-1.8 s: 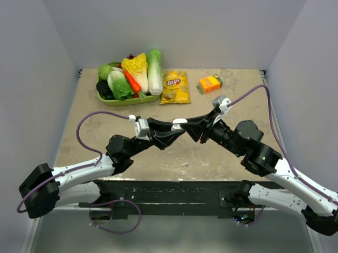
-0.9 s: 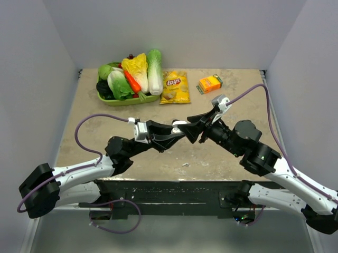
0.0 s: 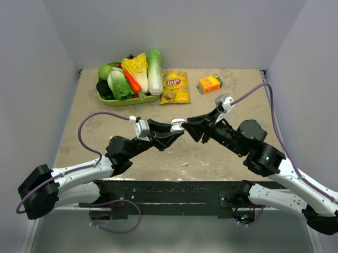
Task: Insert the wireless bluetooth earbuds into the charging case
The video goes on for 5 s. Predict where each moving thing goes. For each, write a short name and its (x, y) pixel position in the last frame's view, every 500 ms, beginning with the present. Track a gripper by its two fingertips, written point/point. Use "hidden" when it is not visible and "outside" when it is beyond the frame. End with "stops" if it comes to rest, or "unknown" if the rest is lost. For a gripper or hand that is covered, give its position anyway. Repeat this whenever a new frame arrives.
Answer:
white charging case: (177, 125) (177, 124) (177, 124) (177, 124) (176, 123) (177, 123) (177, 122) (180, 120) (182, 120) (182, 121) (180, 126)
white earbud: hidden hidden (182, 123) (181, 122) (181, 121) (181, 120) (182, 120) (185, 118) (187, 118) (189, 117) (192, 113)
robot's left gripper: (181, 126)/(183, 131) (181, 125)/(183, 130) (180, 125)/(183, 130) (180, 124)/(183, 129) (180, 124)/(183, 129) (180, 124)/(183, 129) (180, 123)/(183, 128) (184, 120)/(186, 125) (185, 120)/(187, 125) (185, 122)/(188, 126) (180, 128)/(183, 132)
robot's right gripper: (182, 123)/(187, 118) (181, 126)/(187, 121) (178, 125)/(185, 120) (179, 123)/(183, 120) (179, 122)/(182, 120) (179, 122)/(182, 120) (180, 121)/(183, 120) (183, 119)/(186, 117) (185, 118)/(188, 117) (188, 117)/(191, 115) (190, 113)/(193, 111)

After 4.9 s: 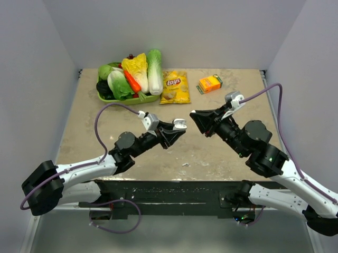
white charging case: (180, 124) (182, 131) (183, 128) (184, 119) (183, 118) (183, 117) (183, 117) (183, 117) (182, 117) stops
white earbud: (193, 112) (186, 117) (182, 120) (182, 118) (182, 117) (181, 116) (181, 116) (179, 116) (178, 116) hidden hidden
robot's left gripper: (182, 126)/(185, 130) (182, 139)/(184, 143) (187, 128)/(189, 133) (188, 118)/(190, 124) (187, 118)/(189, 124) (187, 117)/(189, 122) (187, 117)/(189, 122) (187, 116)/(189, 122) (185, 118)/(187, 123) stops
robot's right gripper: (191, 113)/(194, 111) (181, 118)/(184, 116) (182, 121)/(184, 118) (182, 119)/(184, 117) (181, 117)/(183, 114) (180, 116)/(182, 114) (178, 116)/(181, 114) (176, 119)/(183, 114) (183, 116)/(193, 109) (175, 115)/(192, 107) (174, 115)/(191, 108)

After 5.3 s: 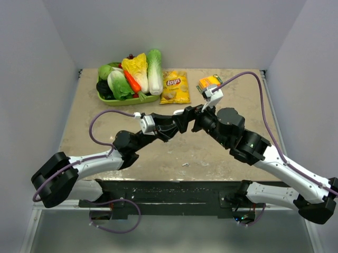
white charging case: (180, 116) (177, 112) (177, 108) (178, 106) stops
white earbud: hidden (174, 114) (173, 110) (174, 108) (175, 106) hidden (176, 108) hidden hidden hidden (176, 106)
robot's left gripper: (182, 116)/(185, 121) (180, 114)/(183, 119) (180, 109)/(184, 114) (181, 106)/(185, 111) stops
robot's right gripper: (174, 115)/(192, 108) (179, 116)/(197, 109) (173, 114)/(190, 106) (171, 112)/(189, 105) (169, 109)/(188, 103) (173, 108)/(191, 102) (177, 109)/(195, 103) (169, 105)/(188, 100) (171, 106)/(191, 101) (176, 107)/(195, 103) (179, 110)/(198, 105)

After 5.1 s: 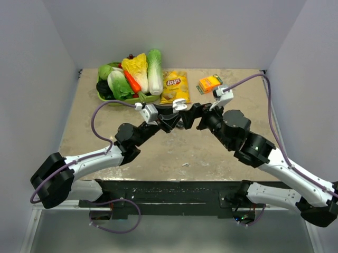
robot's right gripper: (180, 110)/(199, 106) (172, 103)/(191, 99) (171, 104)/(191, 100) (175, 107)/(195, 103) (178, 108)/(198, 104) (182, 108)/(202, 105) (187, 110)/(206, 106) (177, 112)/(195, 105) (177, 109)/(195, 103) (178, 109)/(196, 103) (182, 110)/(201, 104)

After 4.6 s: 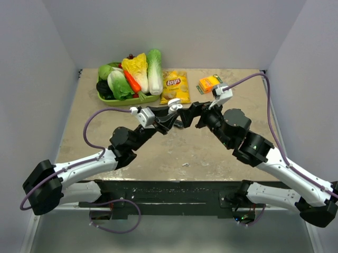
white charging case: (175, 105) (175, 106) (177, 107) (176, 108) (174, 112) (175, 127) (175, 137) (162, 139) (157, 141) (157, 143) (158, 145)
white earbud: (173, 108) (173, 109) (175, 109) (175, 110) (173, 113) (173, 128) (173, 138) (160, 140) (154, 142) (155, 144) (155, 146)
robot's left gripper: (177, 106)/(181, 110) (177, 106)/(181, 111) (179, 108)/(183, 113) (179, 109)/(182, 114) (177, 109)/(181, 113) (176, 130)/(178, 135) (179, 138)/(180, 144) (164, 137)/(166, 143) (159, 141)/(161, 146) (162, 144)/(163, 149) (161, 145)/(163, 150)
robot's right gripper: (179, 108)/(198, 103) (182, 111)/(200, 103) (173, 112)/(191, 104) (176, 111)/(194, 104) (182, 113)/(200, 106) (187, 108)/(203, 104) (179, 119)/(196, 111) (186, 133)/(201, 128) (185, 156)/(192, 154) (190, 163)/(190, 163) (189, 163)/(189, 163)

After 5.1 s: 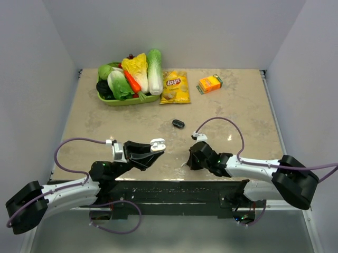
robot's right gripper: (188, 163)/(188, 163) (185, 159)/(189, 159) (175, 153)/(186, 150) (176, 162)/(185, 159) (177, 163)/(184, 161) (177, 163)/(182, 161) (175, 163)/(182, 160) (178, 164)/(185, 161) (177, 163)/(184, 161) (178, 163)/(181, 162) (179, 165)/(182, 164)

